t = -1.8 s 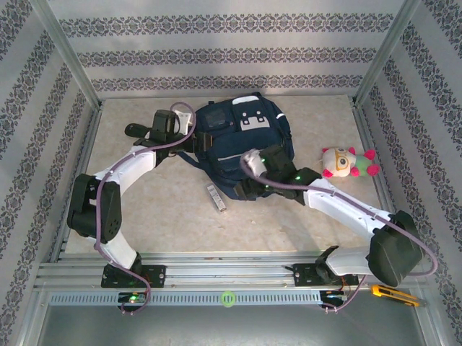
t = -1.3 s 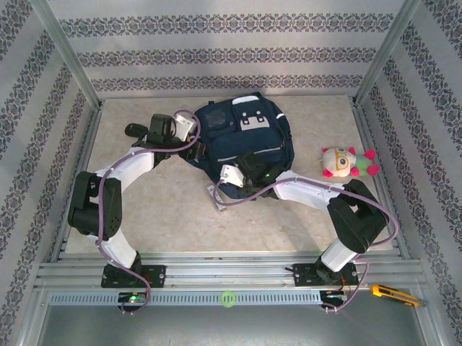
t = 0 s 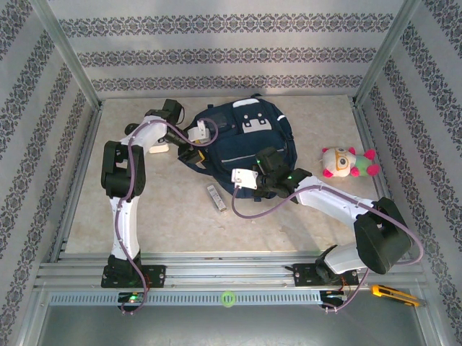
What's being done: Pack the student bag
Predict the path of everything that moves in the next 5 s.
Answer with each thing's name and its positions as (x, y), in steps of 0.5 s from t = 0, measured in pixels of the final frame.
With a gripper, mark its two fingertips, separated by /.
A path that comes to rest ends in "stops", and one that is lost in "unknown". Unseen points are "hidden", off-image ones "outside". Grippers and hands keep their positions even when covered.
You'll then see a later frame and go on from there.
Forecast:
robot's left gripper: (202, 145)/(203, 159) (204, 151)/(204, 158) (206, 157)/(206, 160) (205, 151)/(207, 160) (197, 139)/(200, 150) (206, 146)/(208, 158) (208, 153)/(209, 159) (207, 160)/(208, 163) (208, 161)/(209, 162) (219, 173)/(219, 173) (217, 176)/(217, 176)
robot's right gripper: (246, 181)/(246, 181) (247, 181)/(247, 181) (247, 181)/(247, 181) (246, 180)/(246, 180) (250, 182)/(250, 181) (248, 189)/(253, 175) (252, 185)/(263, 171) (264, 192)/(277, 190) (262, 189)/(273, 190) (260, 185)/(268, 187) (261, 177)/(274, 181)

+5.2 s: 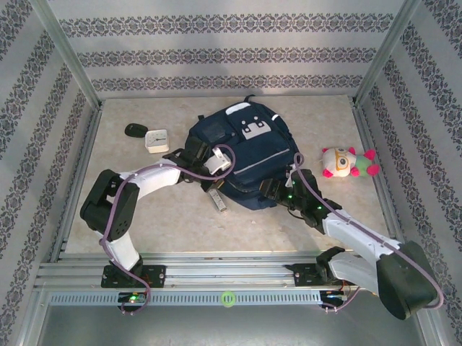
robot's left gripper: (221, 182)/(221, 182) (234, 195)/(234, 195) (239, 188)/(245, 202) (230, 166)/(228, 189) (238, 172)/(238, 175) (241, 171)/(241, 173) (243, 172)/(243, 173) (244, 170)/(244, 172) (244, 170)/(244, 172) (242, 169)/(243, 170) (237, 169)/(237, 170)
robot's right gripper: (262, 185)/(272, 190) (257, 183)/(261, 185) (259, 177)/(267, 182) (264, 182)/(274, 185) (265, 190)/(276, 190) (255, 192)/(268, 192) (252, 180)/(263, 180) (259, 175)/(267, 176) (262, 176)/(265, 176) (265, 176)/(265, 176) (274, 177)/(275, 177)

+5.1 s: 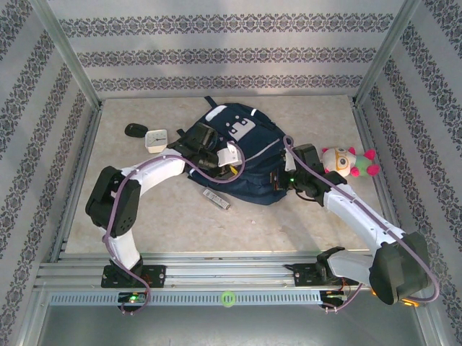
navy blue backpack: (241, 153) (241, 154) (242, 154) (255, 156) (258, 158) (257, 158) (256, 159) (255, 159) (254, 158) (248, 156) (245, 155)
slim white rectangular case: (217, 199) (217, 199) (217, 199) (217, 199) (217, 199) (217, 199) (217, 199) (217, 199) (216, 199) (211, 200) (206, 201)
robot's left gripper: (235, 167)/(235, 172) (211, 152)/(226, 162) (195, 162)/(213, 162) (208, 146)/(226, 147) (224, 154)/(231, 173) (241, 177)/(240, 188) (242, 185)/(242, 185) (243, 184)/(243, 184) (240, 181)/(240, 181) (225, 173)/(225, 173) (207, 159)/(213, 174)
robot's right gripper: (273, 177)/(274, 177) (271, 183)/(272, 183) (264, 190)/(265, 190) (248, 199)/(248, 199) (249, 197)/(249, 197) (250, 197)/(250, 197) (254, 194)/(254, 194) (254, 197)/(258, 196) (269, 191)/(270, 191) (259, 194)/(259, 194) (244, 191)/(244, 191)

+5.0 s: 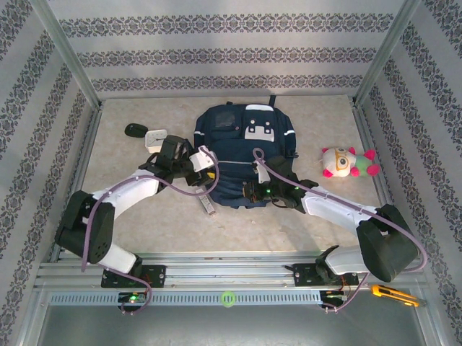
navy blue backpack: (245, 155) (245, 155) (243, 155) (241, 156) (240, 156) (240, 156) (240, 156) (238, 159) (236, 159) (236, 159) (230, 158)
slim white rectangular case: (206, 201) (206, 201) (204, 202) (200, 203) (198, 204) (198, 204) (198, 204) (198, 204) (195, 205) (194, 205) (183, 203)
robot's left gripper: (207, 159)/(213, 175) (235, 171)/(236, 184) (227, 175)/(228, 176) (227, 169)/(230, 186) (238, 178)/(239, 180) (238, 179)/(239, 181) (238, 178)/(239, 180) (234, 176)/(234, 177) (237, 171)/(241, 188) (249, 174)/(249, 181) (232, 177)/(232, 178)
robot's right gripper: (244, 191)/(244, 191) (244, 191)/(244, 191) (252, 187)/(252, 187) (250, 190)/(250, 190) (250, 189)/(250, 189) (247, 188)/(249, 187) (245, 187)/(249, 187) (260, 183)/(260, 183) (257, 189)/(257, 189) (257, 188)/(257, 188) (255, 182)/(255, 182)

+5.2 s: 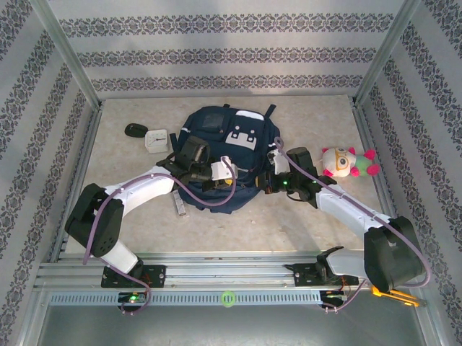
robot's left gripper: (230, 176)/(230, 181) (228, 170)/(230, 185) (231, 179)/(231, 180) (232, 176)/(233, 176) (233, 176)/(233, 176) (233, 175)/(233, 175) (230, 174)/(230, 175) (242, 160)/(248, 182) (246, 174)/(247, 179) (243, 177)/(243, 179) (242, 178)/(242, 179)
robot's right gripper: (256, 181)/(256, 181) (251, 185)/(255, 185) (247, 187)/(255, 187) (250, 177)/(257, 179) (246, 183)/(251, 184) (246, 187)/(249, 186) (260, 179)/(260, 179) (258, 180)/(258, 180) (258, 179)/(258, 179) (268, 169)/(268, 169) (271, 166)/(271, 166)

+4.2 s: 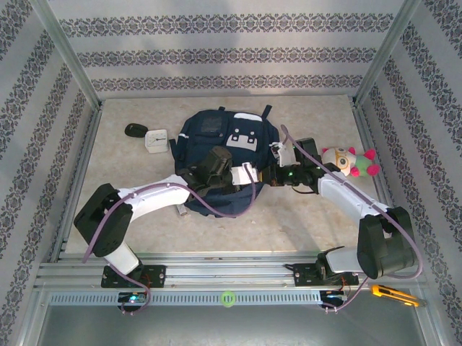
robot's left gripper: (246, 176)/(246, 177) (242, 177)/(242, 179) (242, 178)/(242, 180) (238, 182)/(238, 184) (220, 156)/(225, 175) (213, 170)/(212, 191) (211, 176)/(211, 176) (213, 174)/(213, 174) (214, 173)/(214, 173) (213, 170)/(213, 170) (219, 170)/(219, 170)
robot's right gripper: (261, 177)/(261, 177) (269, 166)/(270, 166) (271, 165)/(271, 165) (285, 155)/(285, 155) (265, 155)/(273, 154) (257, 185)/(263, 176) (262, 181)/(268, 171) (253, 180)/(256, 170) (252, 183)/(253, 176) (251, 177)/(251, 177) (245, 178)/(245, 178)

